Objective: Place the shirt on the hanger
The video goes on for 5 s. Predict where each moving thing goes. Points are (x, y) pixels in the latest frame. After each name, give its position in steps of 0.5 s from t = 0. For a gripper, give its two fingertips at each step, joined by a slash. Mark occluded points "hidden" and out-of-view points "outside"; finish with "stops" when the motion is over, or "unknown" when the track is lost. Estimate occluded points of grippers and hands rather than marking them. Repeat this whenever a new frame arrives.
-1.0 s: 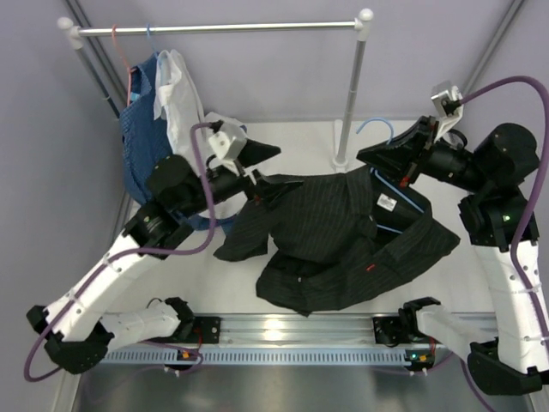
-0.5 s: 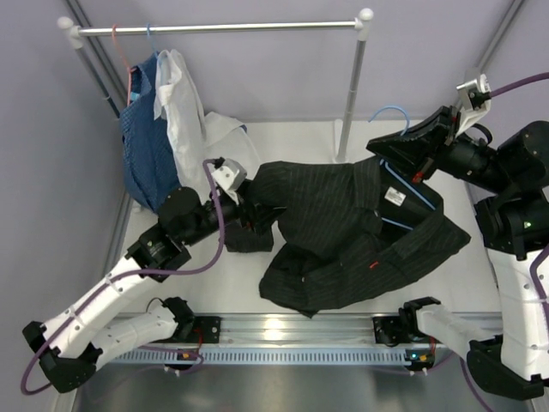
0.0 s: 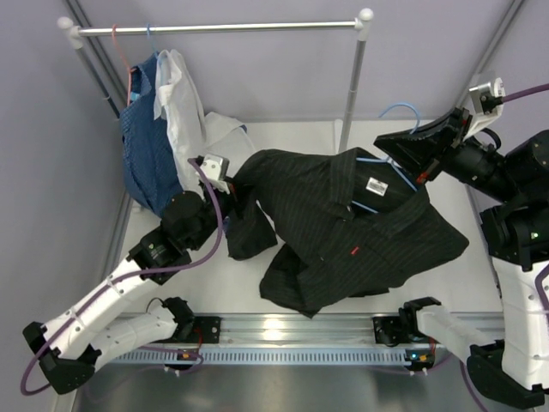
black pinstriped shirt: (347, 225) (347, 225) (347, 233) (347, 244) (347, 246) (347, 244) (345, 243) (337, 241) (325, 239) stops
light blue hanger: (383, 179) (379, 178) (377, 187) (378, 200) (377, 202) (376, 197) (375, 196) (363, 194) (343, 191) (340, 197) (343, 193)
robot's left gripper: (251, 184)/(251, 184) (248, 181)/(268, 189) (272, 113)/(294, 156) (347, 171)/(340, 196) (348, 187)/(341, 202) (352, 185)/(349, 200) (349, 193)/(349, 195) (338, 191)/(338, 193) (317, 185)/(317, 187) (316, 194)/(315, 195) (318, 187)/(317, 189)
robot's right gripper: (376, 138)/(377, 137) (374, 138)/(375, 137) (371, 152)/(371, 151) (368, 171)/(368, 170) (366, 173)/(367, 172) (366, 166)/(366, 165) (365, 164)/(365, 163) (367, 179)/(382, 157) (376, 204)/(389, 185) (363, 213)/(369, 198) (364, 210)/(365, 209)

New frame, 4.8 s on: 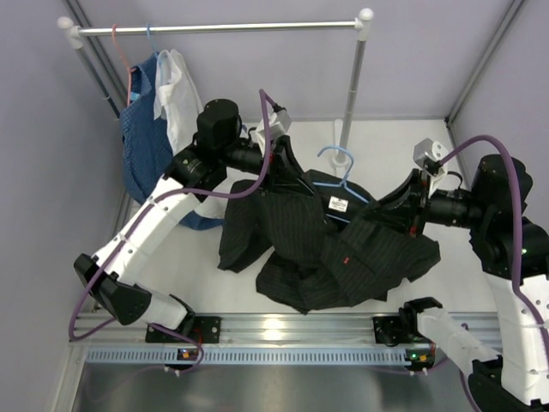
black pinstriped shirt: (326, 240) (331, 235) (371, 203) (354, 181) (324, 165) (310, 157) (305, 163) (305, 170) stops
light blue hanger: (340, 196) (349, 187) (388, 127) (352, 92) (322, 71) (313, 60) (299, 72) (294, 84) stops
robot's left gripper: (316, 190)/(315, 192) (318, 153)/(321, 182) (203, 99)/(241, 106) (180, 160)/(218, 159) (189, 208)/(222, 213) (200, 229)/(228, 238) (198, 230)/(226, 238) (188, 228)/(218, 232) (166, 230)/(198, 225) (144, 204)/(183, 200) (156, 202)/(194, 199)
robot's right gripper: (363, 213)/(364, 208) (373, 203)/(374, 202) (432, 144)/(434, 143) (362, 100)/(363, 100) (327, 75)/(328, 75) (305, 70)/(306, 71) (291, 90)/(292, 91) (274, 105)/(295, 110) (327, 119)/(363, 121) (402, 194)/(443, 198) (421, 209)/(464, 215)

